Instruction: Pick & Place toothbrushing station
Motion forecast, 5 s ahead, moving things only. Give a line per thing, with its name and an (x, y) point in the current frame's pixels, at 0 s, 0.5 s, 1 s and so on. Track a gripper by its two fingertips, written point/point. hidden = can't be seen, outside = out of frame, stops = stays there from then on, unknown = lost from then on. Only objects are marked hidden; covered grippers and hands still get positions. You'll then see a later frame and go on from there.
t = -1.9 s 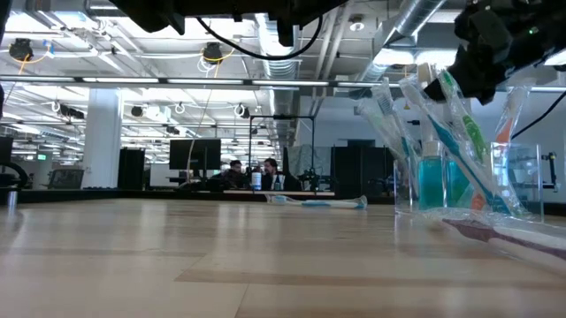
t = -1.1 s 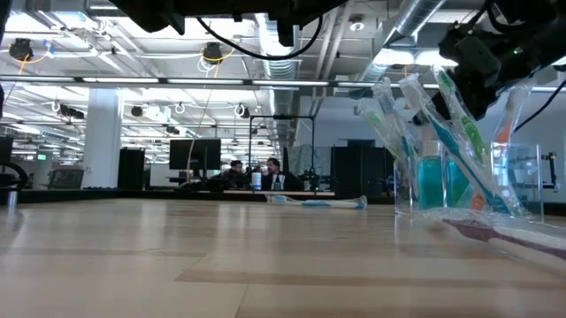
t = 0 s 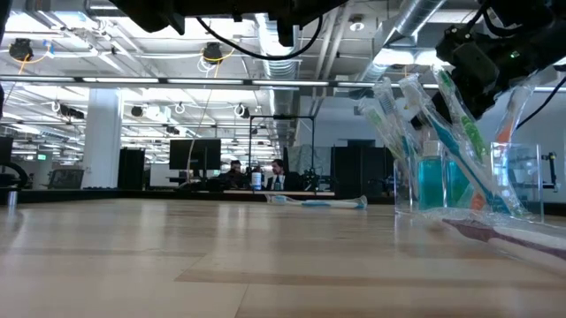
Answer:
wrapped orange toothbrush: (424, 141) (423, 140) (419, 140) (416, 140) stops
robot's left gripper: outside outside (352, 37)/(358, 26) (316, 119)/(322, 116) (286, 149)/(290, 150) (272, 160)/(276, 160) (283, 170)/(286, 171) (283, 189)/(284, 190) (277, 189)/(277, 192) (274, 191)/(274, 194) (271, 193)/(271, 196)
robot's right gripper: (411, 124)/(412, 127) (408, 111)/(411, 118) (413, 83)/(414, 92) (417, 65)/(417, 77) (415, 59)/(415, 70) (413, 52)/(413, 62) stops

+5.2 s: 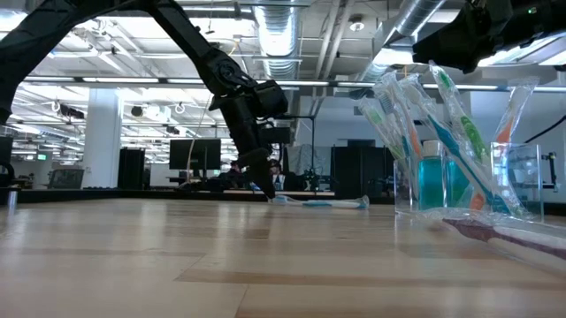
wrapped blue toothbrush: (319, 202) (322, 203) (324, 203) (327, 203) (329, 203) (328, 198) (320, 185) (312, 172) (311, 146) (316, 110) (330, 80)
robot's left gripper: (273, 193)/(272, 196) (266, 199)/(265, 201) (269, 201)/(269, 203) (271, 199)/(271, 201) (277, 195)/(277, 198) (280, 195)/(280, 197) (269, 200)/(269, 200) (280, 149)/(280, 149) (290, 99)/(290, 99) (312, 56)/(312, 56) (328, 21)/(328, 21)
robot's right gripper: (413, 49)/(412, 58) (413, 50)/(412, 58) (413, 49)/(412, 58) (413, 50)/(412, 58) (413, 50)/(412, 58) (413, 50)/(412, 58) (413, 50)/(412, 58) (412, 53)/(411, 60) (404, 48)/(405, 55) (401, 43)/(401, 52) (388, 30)/(387, 41)

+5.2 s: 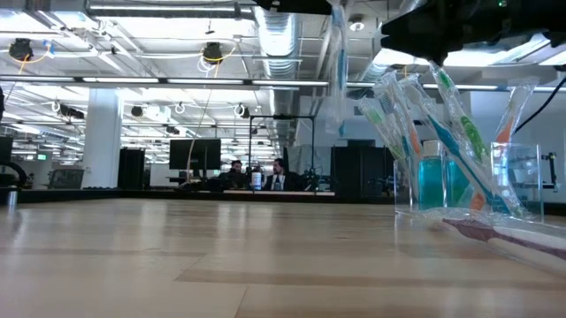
wrapped blue toothbrush: (337, 68) (341, 60) (341, 60) (344, 59) (346, 59) (367, 41) (422, 22) (465, 51) (480, 71) (484, 95) (487, 113)
robot's left gripper: (331, 11)/(331, 11) outside outside outside outside (312, 3)/(314, 2) (300, 39)/(301, 37) (292, 51)/(292, 48) stops
robot's right gripper: (382, 31)/(381, 42) (365, 13)/(360, 29) (337, 20)/(334, 35) (338, 14)/(336, 24) (337, 20)/(337, 21) outside outside (448, 1)/(448, 1) (457, 23)/(457, 23) (459, 52)/(459, 52) (462, 77)/(462, 77)

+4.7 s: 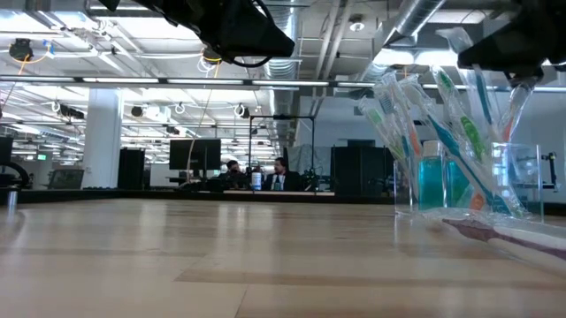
wrapped blue toothbrush: (485, 106) (489, 117) (493, 134) (493, 138) (493, 131) (489, 133) stops
robot's left gripper: (292, 51)/(293, 48) (292, 52)/(293, 48) (292, 51)/(293, 48) (292, 51)/(293, 48) (292, 51)/(293, 48) (292, 52)/(293, 48) (292, 52)/(293, 49) (292, 52)/(293, 49) (292, 52)/(293, 49) (290, 53)/(291, 49) (285, 21)/(286, 16)
robot's right gripper: (459, 60)/(459, 61) (462, 78)/(462, 78) (461, 90)/(461, 90) (462, 93)/(461, 97) (467, 82)/(461, 94) (467, 81)/(458, 99) (458, 39)/(448, 60) outside/(442, 23) outside (492, 22)/(471, 55) (449, 60)/(462, 88)

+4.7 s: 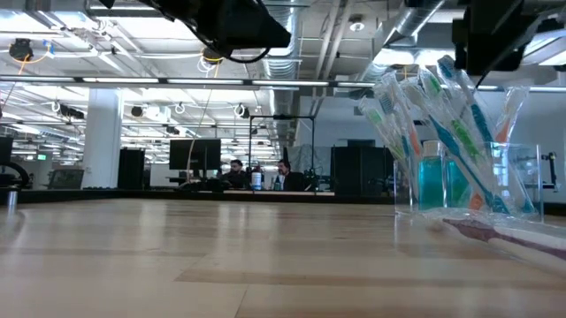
wrapped purple toothbrush: (504, 237) (504, 237) (504, 237) (504, 237) (503, 237) (495, 236) (468, 210) (468, 148) (465, 81) (461, 16) (453, 1)
robot's left gripper: (289, 44)/(290, 40) (282, 14)/(282, 10) (278, 0)/outside (277, 3)/outside (276, 5)/(276, 1) stops
robot's right gripper: (475, 43)/(470, 76) (461, 85)/(479, 110) (477, 159)/(498, 179) (471, 186)/(492, 200) (479, 217)/(501, 228) (481, 221)/(486, 223) (476, 209)/(476, 209) (437, 132)/(437, 132) (419, 56)/(419, 56) outside outside

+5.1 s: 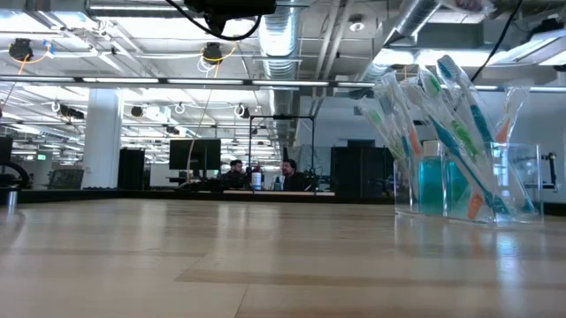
wrapped purple toothbrush: (451, 1) (459, 6) (460, 6) (446, 10) (447, 37) (454, 71) (451, 87) (447, 92) (436, 95) (426, 94) (426, 99)
robot's right gripper: outside outside outside outside (434, 17)/(434, 17) (439, 39)/(439, 39) (441, 57)/(441, 57) (434, 59)/(434, 59) (415, 62)/(415, 62) (401, 53)/(401, 53) (401, 66)/(401, 66)

